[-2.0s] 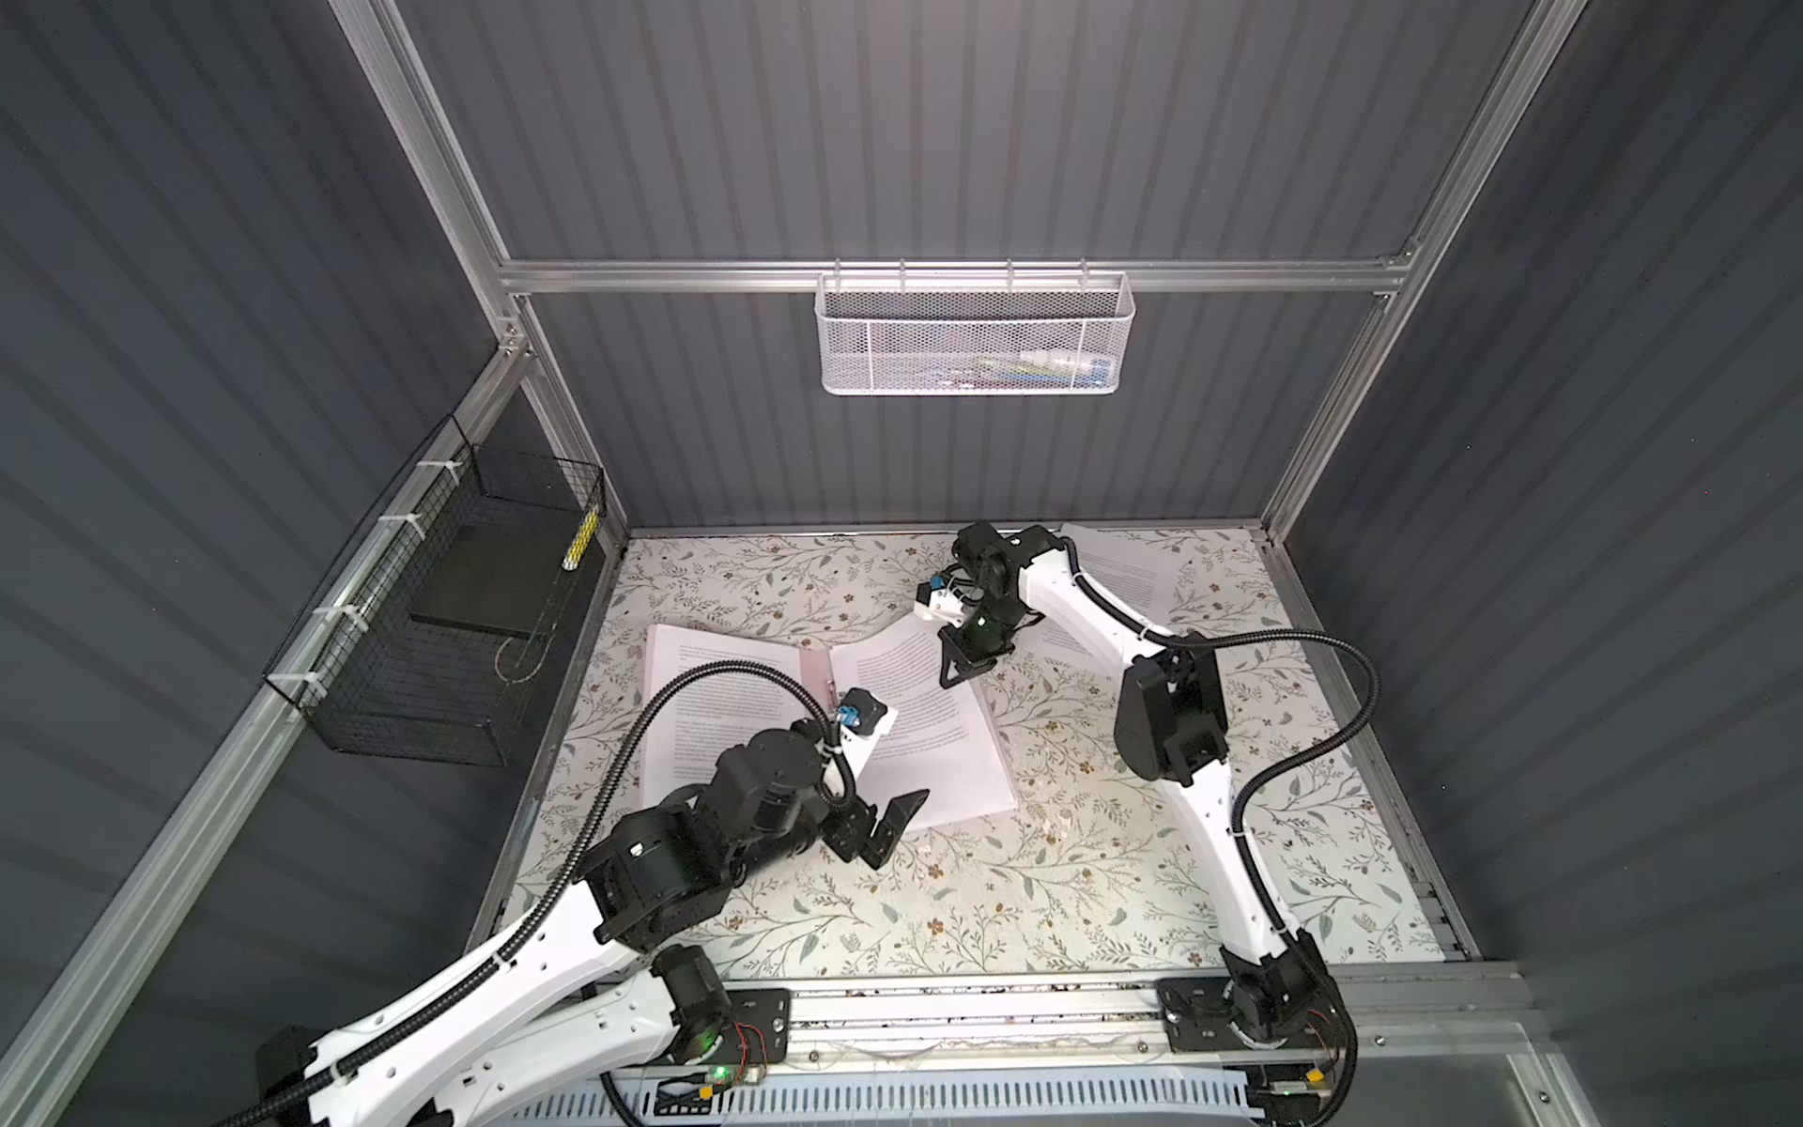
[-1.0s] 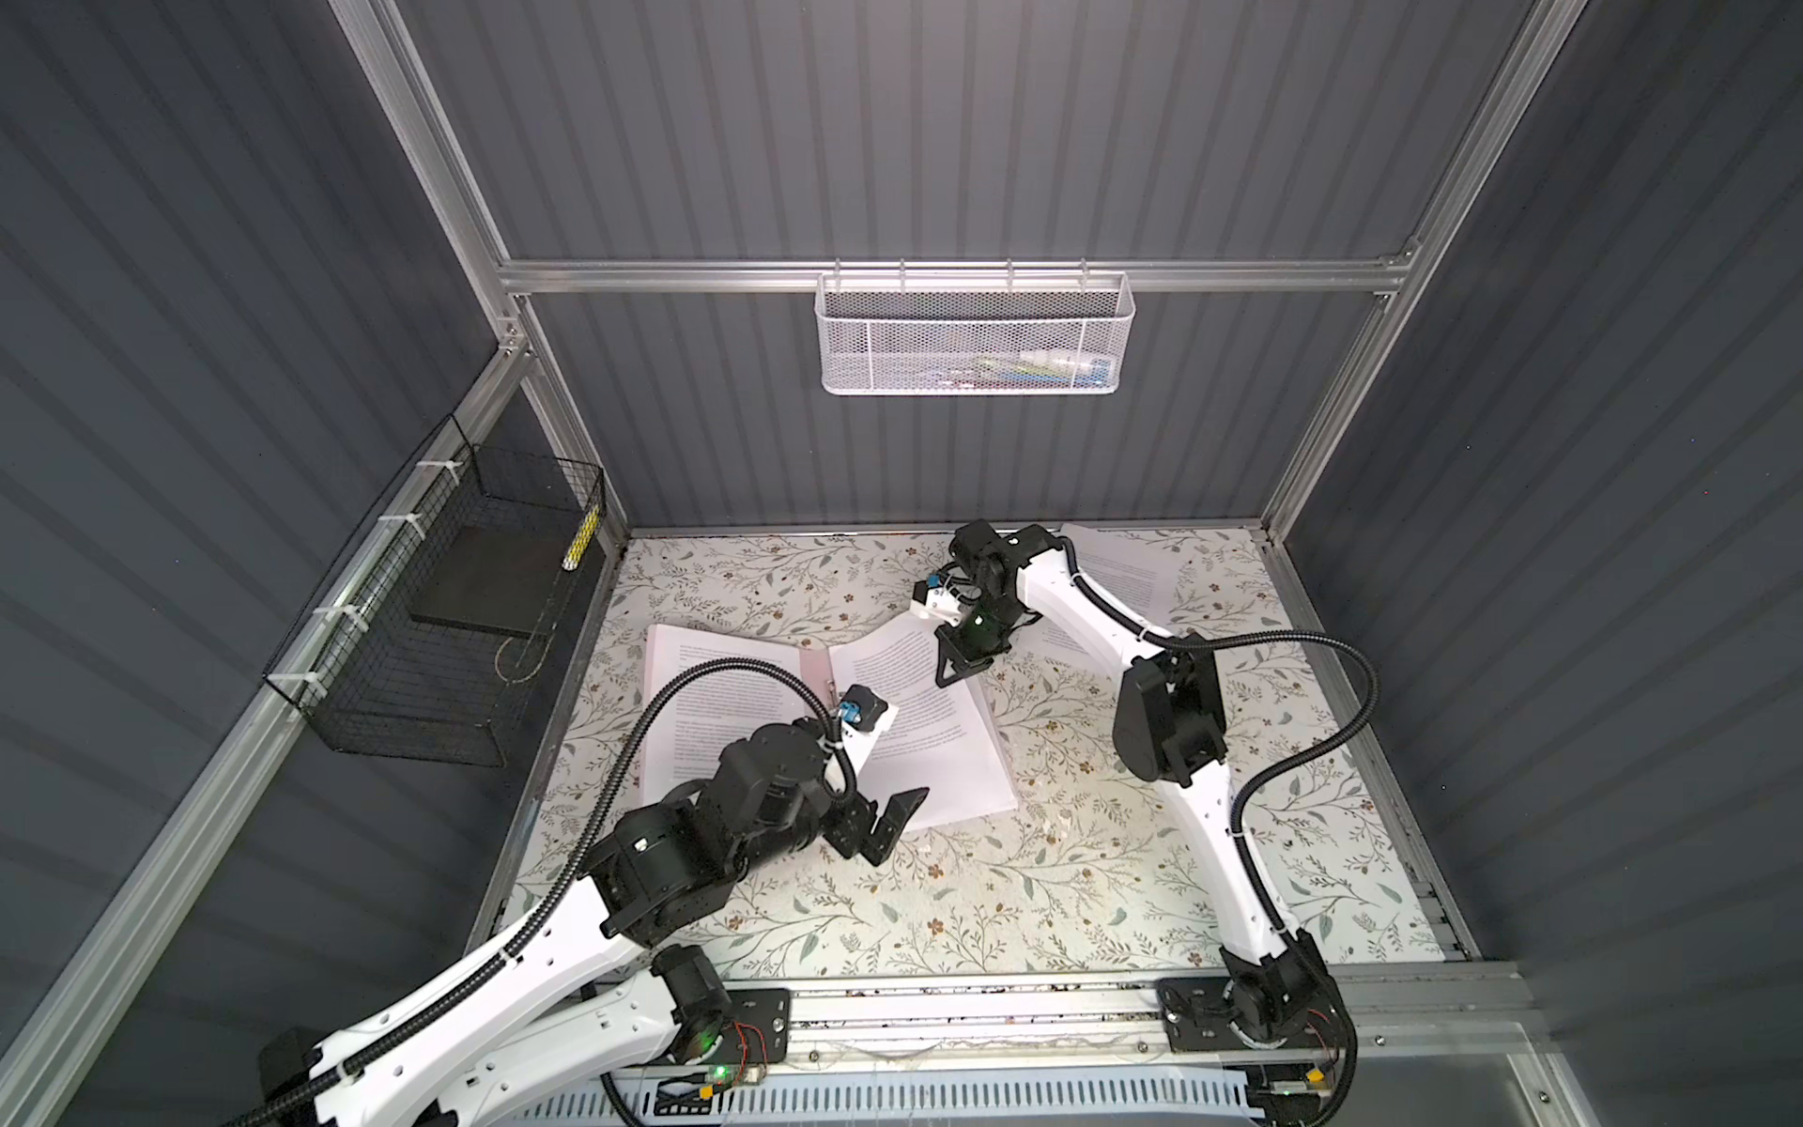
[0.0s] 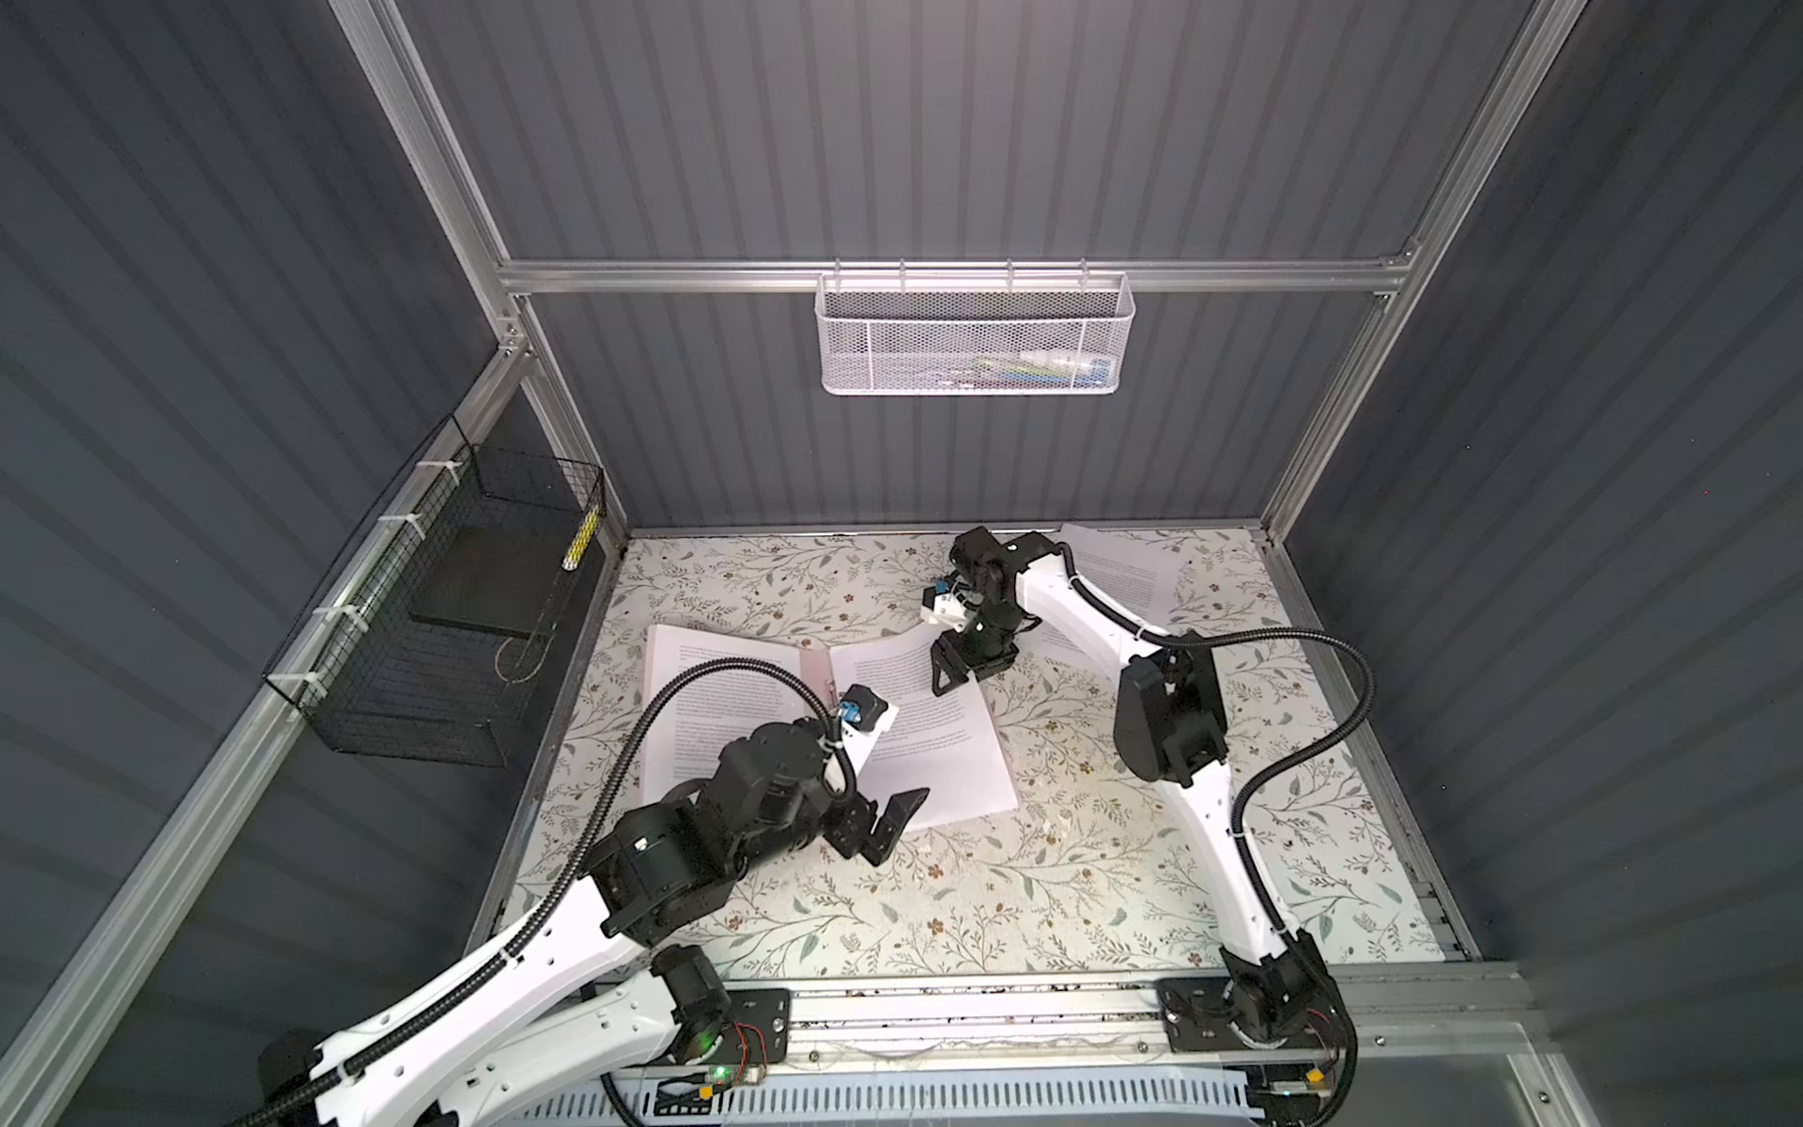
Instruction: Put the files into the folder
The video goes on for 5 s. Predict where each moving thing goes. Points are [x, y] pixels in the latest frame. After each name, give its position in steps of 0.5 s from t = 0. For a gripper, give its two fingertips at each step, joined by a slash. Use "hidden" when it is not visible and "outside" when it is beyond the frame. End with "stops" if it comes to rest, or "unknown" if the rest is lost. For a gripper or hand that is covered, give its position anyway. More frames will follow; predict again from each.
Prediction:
printed paper sheet: [1101, 603] [1101, 603] [1101, 605] [1098, 626] [1118, 680] [1132, 707] [1132, 707] [1132, 721] [1117, 749] [1113, 763] [1117, 766]
robot's left gripper: [860, 736]/[924, 792] [860, 736]/[924, 792] [859, 736]/[924, 793] [859, 736]/[924, 792] [876, 734]/[940, 788] [1029, 717]/[1087, 756] [1095, 734]/[1147, 763] [1098, 765]/[1149, 796] [1156, 799]/[1213, 828] [1170, 770]/[1229, 802] [1082, 779]/[1139, 817]
robot's right gripper: [933, 692]/[964, 683] [1001, 636]/[1060, 633] [1042, 626]/[1101, 641] [1036, 633]/[1089, 660] [1103, 726]/[1148, 774] [1159, 745]/[1205, 798] [1152, 768]/[1198, 821] [1164, 755]/[1205, 813] [1192, 703]/[1227, 763] [1241, 673]/[1284, 732] [1210, 756]/[1245, 819]

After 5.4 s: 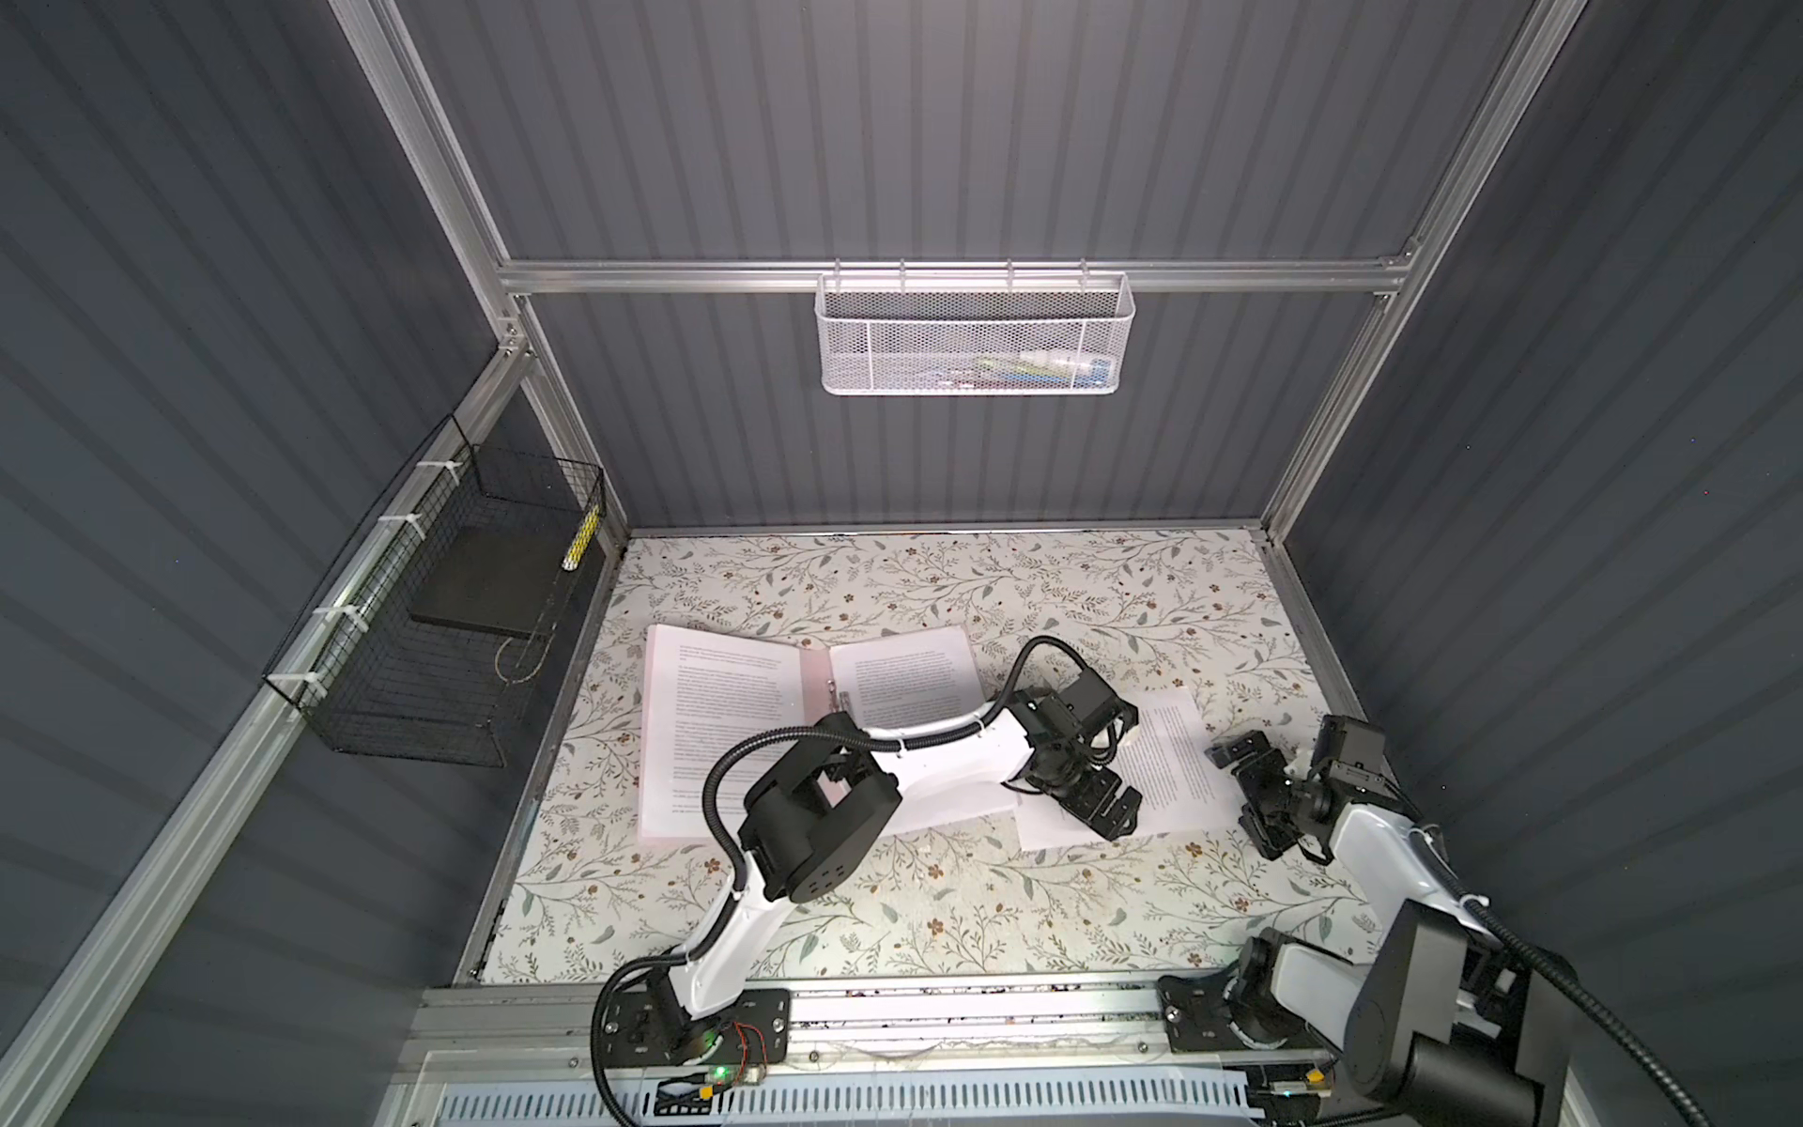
printed paper sheet: [1121, 769] [1121, 760] [1126, 758] [1130, 760] [1131, 759] [1134, 758] [1130, 729] [1075, 712] [988, 716] [932, 720] [926, 722]
robot's left gripper: [1075, 789]/[1131, 828] [1081, 799]/[1136, 836] [1090, 800]/[1144, 837] [1092, 800]/[1146, 835] [1100, 800]/[1154, 833] [1101, 800]/[1156, 832] [1043, 702]/[1106, 732] [870, 670]/[948, 708] [775, 693]/[861, 724] [736, 723]/[822, 752] [748, 725]/[832, 758]
robot's right gripper: [1209, 753]/[1240, 818] [1205, 741]/[1234, 804] [1153, 734]/[1181, 794] [1148, 731]/[1166, 794] [1147, 746]/[1159, 801] [1165, 791]/[1165, 793] [1185, 713]/[1187, 715] [1029, 603]/[1031, 603] [970, 632]/[972, 632] [963, 681]/[965, 681] [951, 680]/[953, 680]

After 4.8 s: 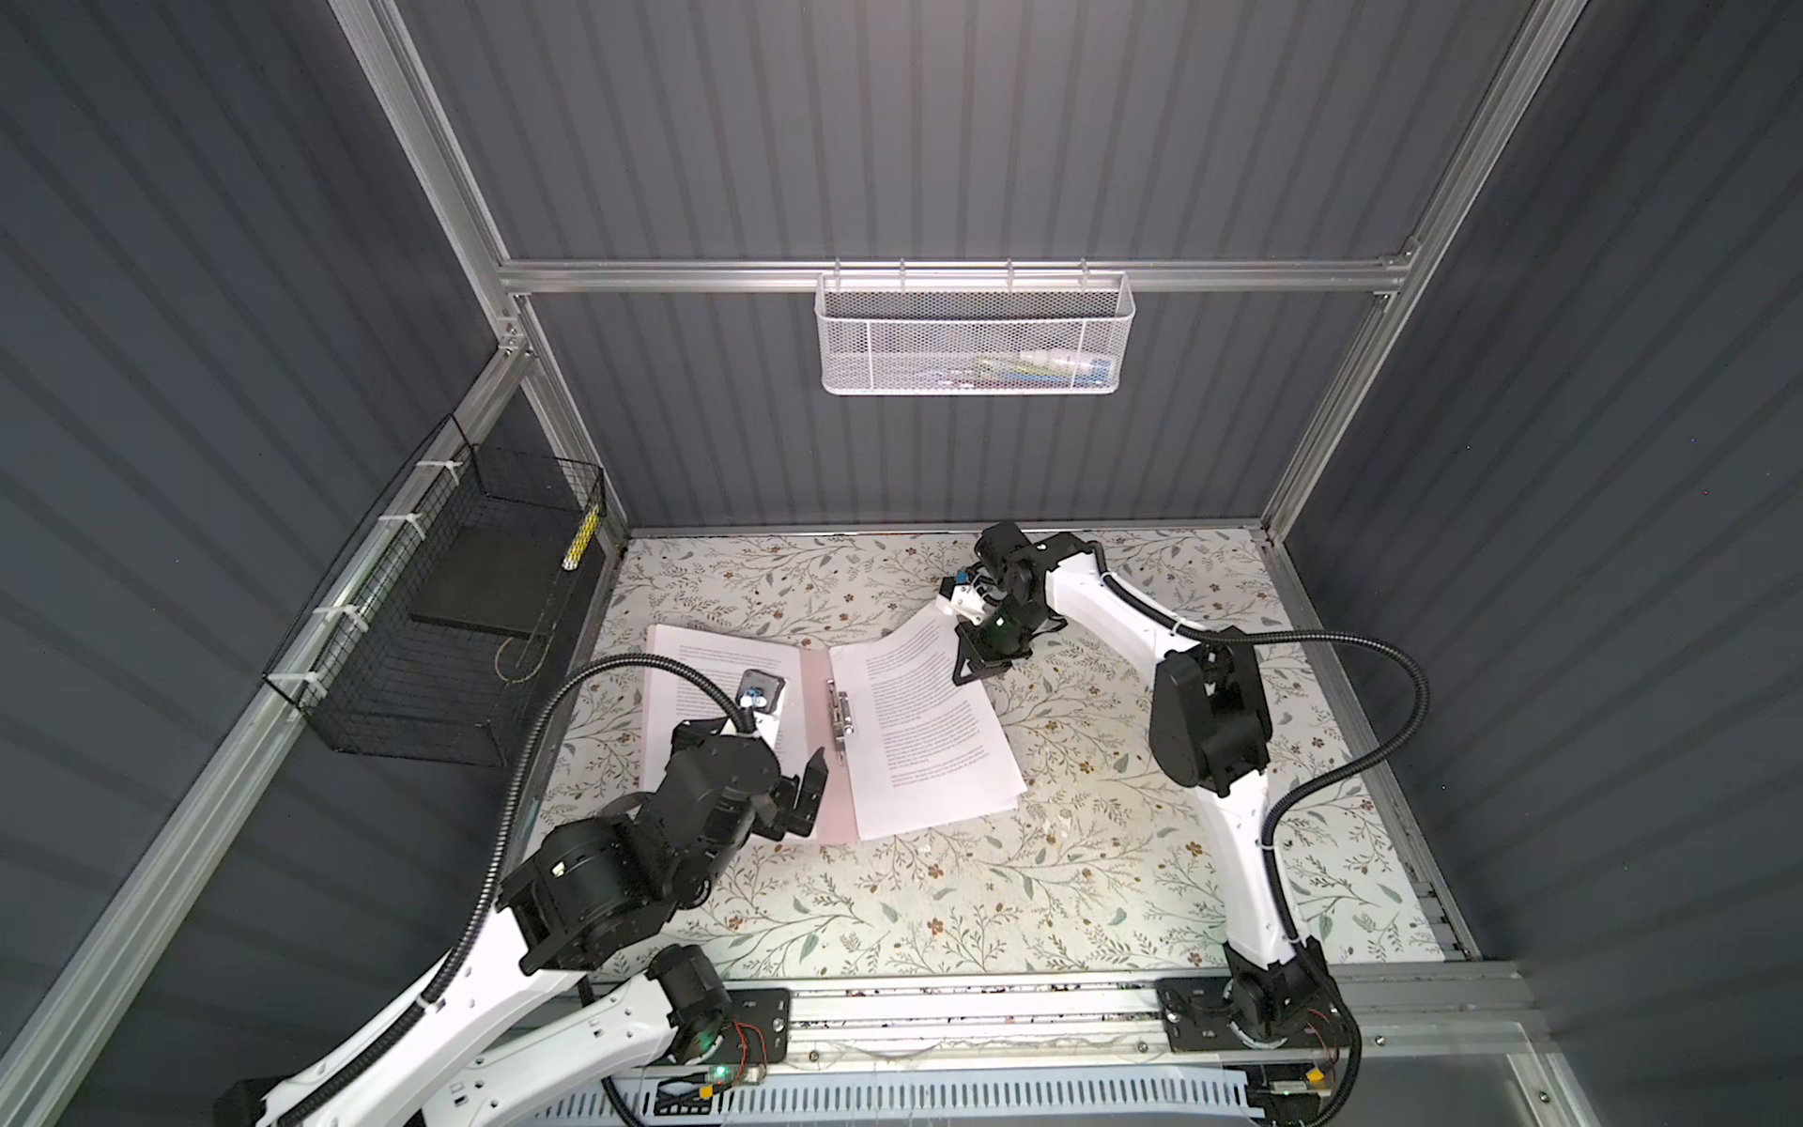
pink folder: [828, 735] [828, 735] [828, 735] [828, 735] [828, 735] [828, 735] [828, 735] [837, 735] [885, 733] [936, 728] [964, 729]
printed paper sheet: [927, 721] [924, 724] [924, 724] [924, 727] [924, 729] [924, 730] [924, 730] [933, 727] [975, 724] [1029, 729] [1058, 733]
robot's left gripper: [736, 723]/[822, 754] [750, 725]/[834, 759] [751, 727]/[834, 761] [755, 728]/[837, 761] [752, 702]/[834, 710] [638, 693]/[712, 662] [623, 701]/[693, 668] [652, 717]/[717, 683] [716, 718]/[777, 688] [798, 698]/[857, 678] [846, 708]/[904, 693]
robot's right gripper: [953, 682]/[955, 682] [945, 685]/[947, 685] [940, 684]/[942, 684] [934, 684]/[942, 684] [951, 671]/[1001, 668] [981, 701]/[1036, 706] [978, 702]/[1026, 711] [981, 693]/[1027, 708] [1044, 690]/[1092, 716] [1057, 671]/[1109, 693] [990, 678]/[1038, 687]

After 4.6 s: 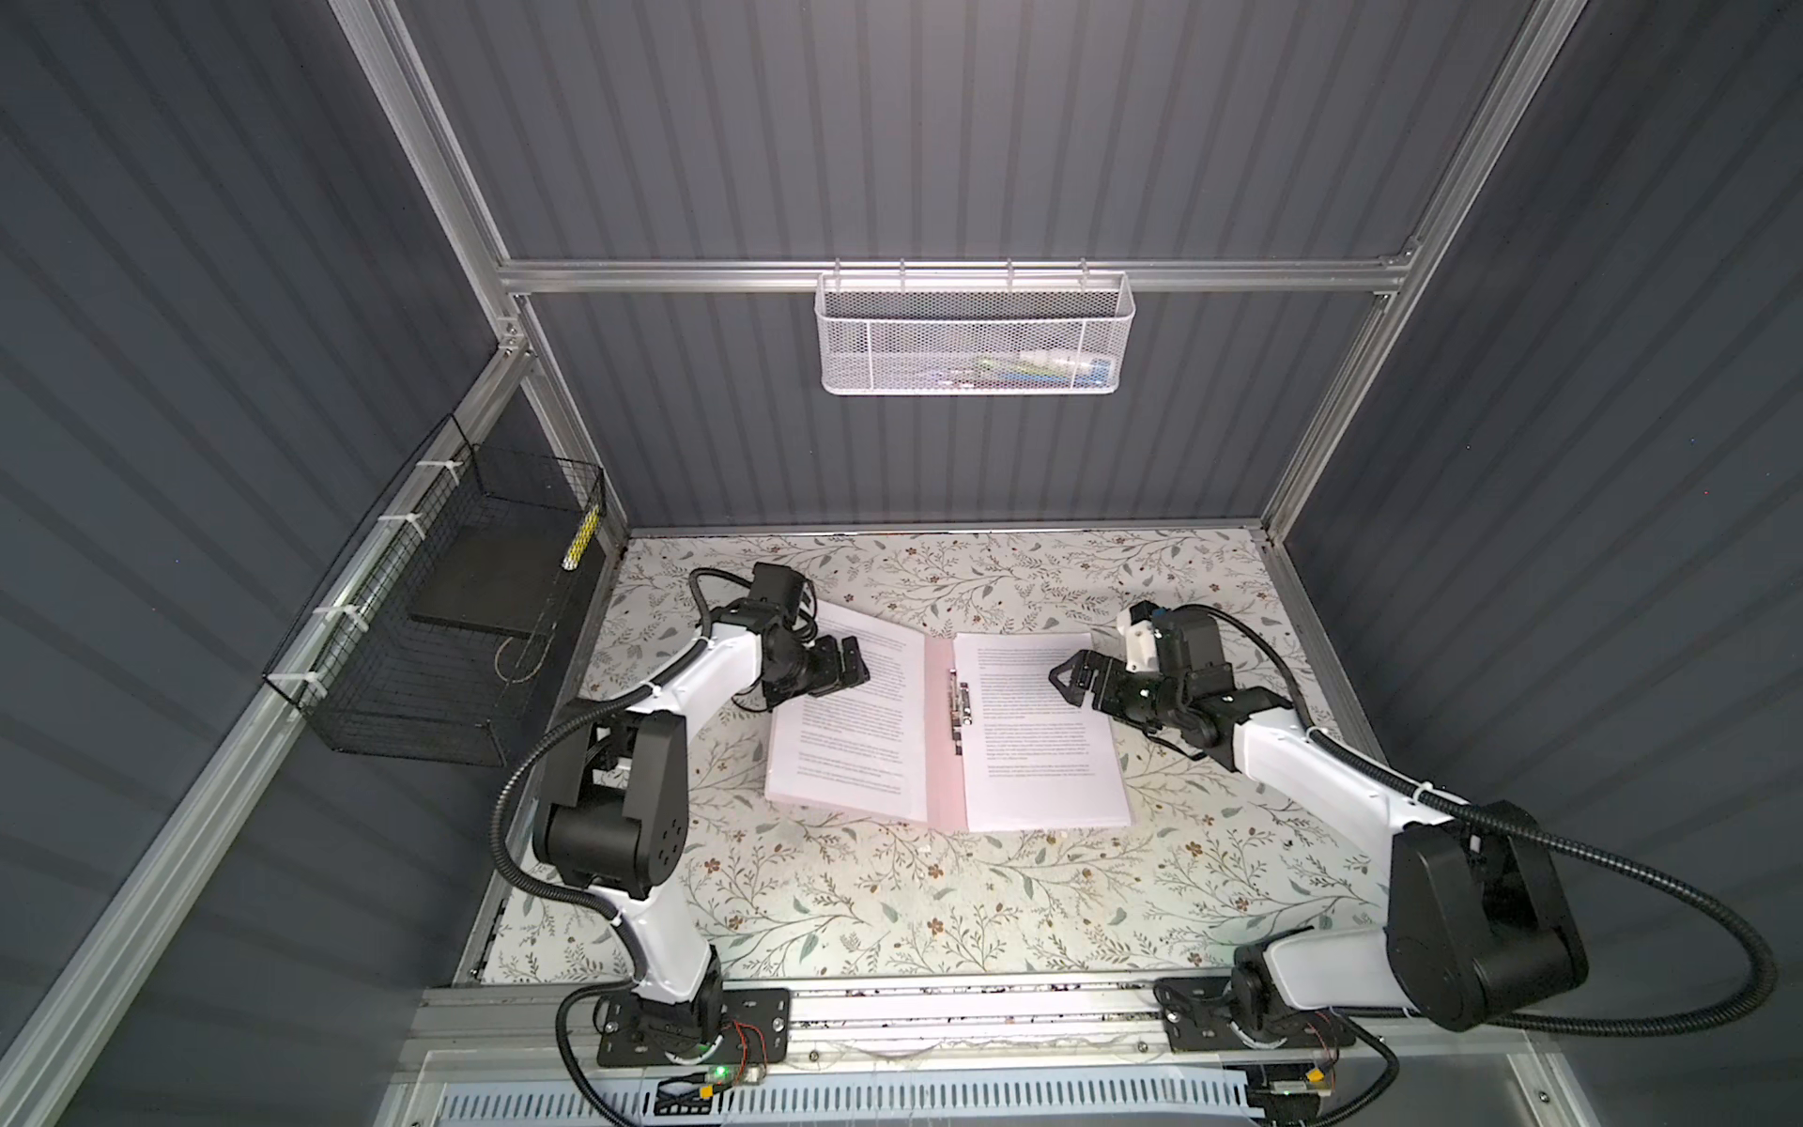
pink folder: [947, 727] [969, 730] [986, 733] stops
printed paper sheet: [1040, 730] [1063, 734] [1082, 738] stops
robot's left gripper: [811, 696]/[869, 677] [840, 712]/[899, 698] [833, 717]/[894, 705] [834, 717]/[894, 705] [834, 717]/[894, 706] [834, 717]/[894, 706] [839, 717]/[899, 705] [843, 736]/[900, 718] stops
robot's right gripper: [1051, 676]/[1101, 696] [981, 670]/[1028, 678] [956, 656]/[999, 664] [949, 661]/[991, 671] [941, 662]/[979, 674] [939, 679]/[975, 689] [969, 702]/[1011, 713] [1027, 722]/[1060, 744] [1002, 731]/[1015, 748] [991, 719]/[996, 729] [994, 712]/[1001, 723]

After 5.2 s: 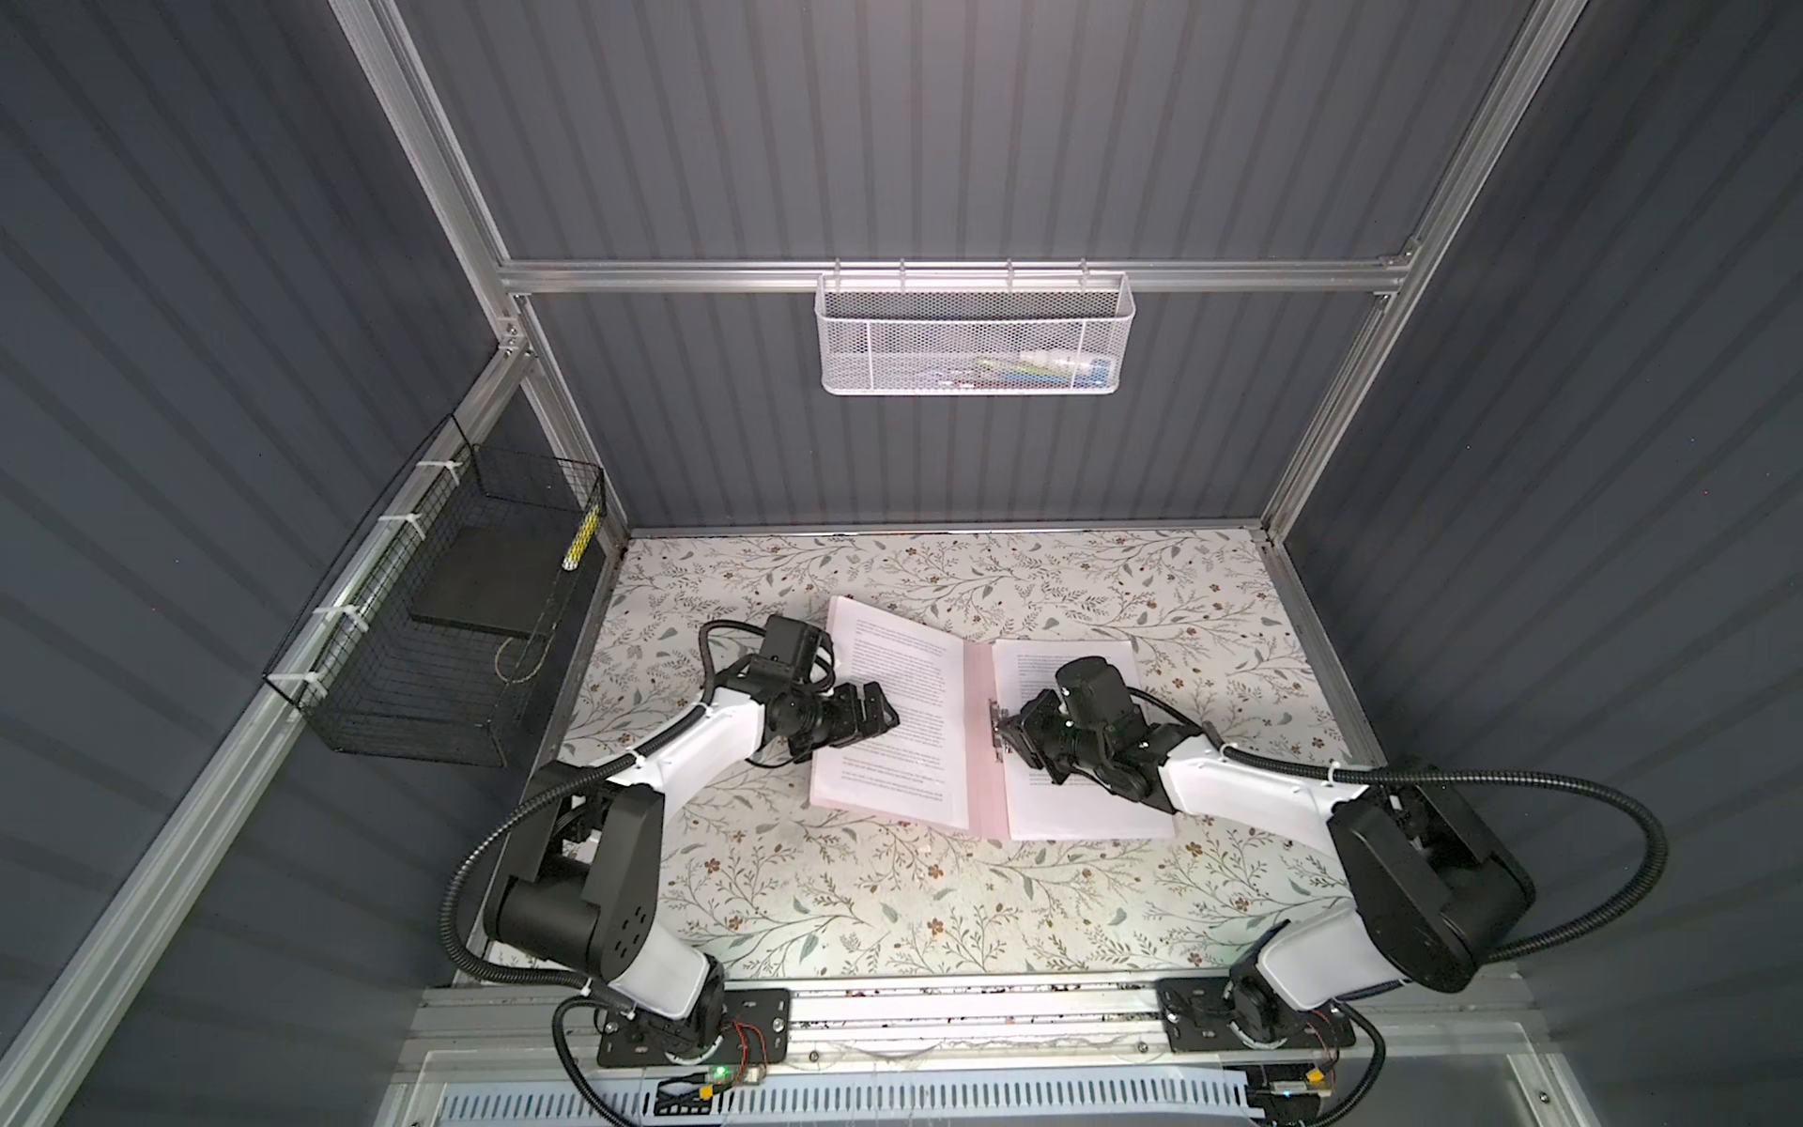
robot's left gripper: [842, 741]/[898, 721] [842, 742]/[898, 722] [842, 745]/[898, 725] [842, 745]/[898, 725] [842, 745]/[898, 725] [842, 745]/[899, 725] [843, 745]/[899, 725] [843, 745]/[899, 725] [849, 740]/[903, 719] [844, 770]/[880, 752] [859, 786]/[860, 785]

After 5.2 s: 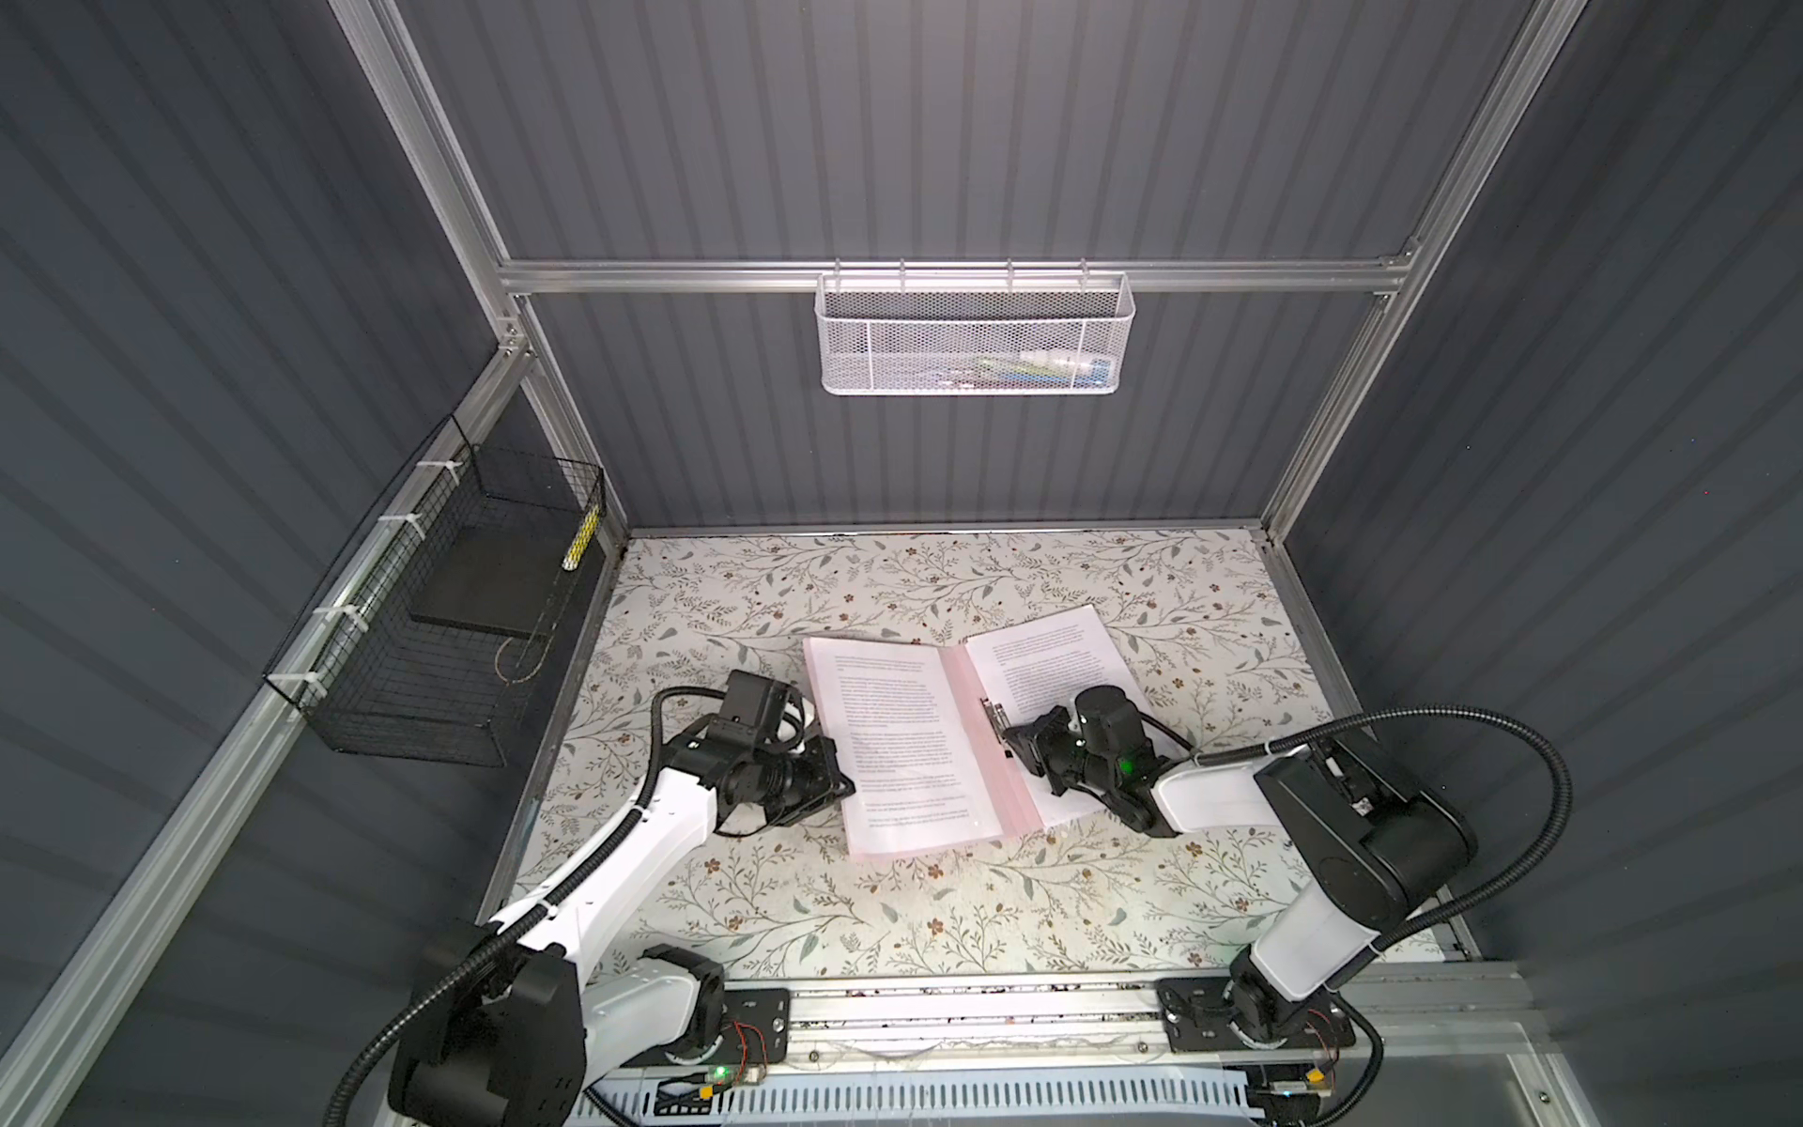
pink folder: [980, 735] [986, 735] [983, 730] [984, 729] [989, 727] [989, 720] [980, 706] [979, 689] [994, 668] [1019, 680] [1017, 687]
printed paper sheet: [1065, 716] [1071, 724] [1068, 716] [1069, 716] [1074, 719] [1071, 720] [1056, 708] [1038, 695] [1020, 687] hidden hidden
robot's left gripper: [851, 789]/[852, 788] [842, 780]/[844, 779] [840, 773]/[842, 773] [840, 771]/[841, 771] [841, 766]/[842, 765] [839, 750]/[840, 750] [834, 731]/[835, 731] [851, 707]/[904, 696] [953, 650]/[1008, 647] [1018, 723]/[1073, 725] [1016, 729]/[1071, 731]
robot's right gripper: [1005, 733]/[1006, 735] [1010, 744]/[1011, 746] [1006, 748]/[1007, 750] [1003, 744]/[1004, 746] [1003, 748]/[1005, 749] [997, 751]/[1019, 769] [1096, 705]/[1148, 736] [1081, 711]/[1130, 742] [1058, 714]/[1100, 746] [1179, 659]/[1216, 707] [1176, 671]/[1214, 718]

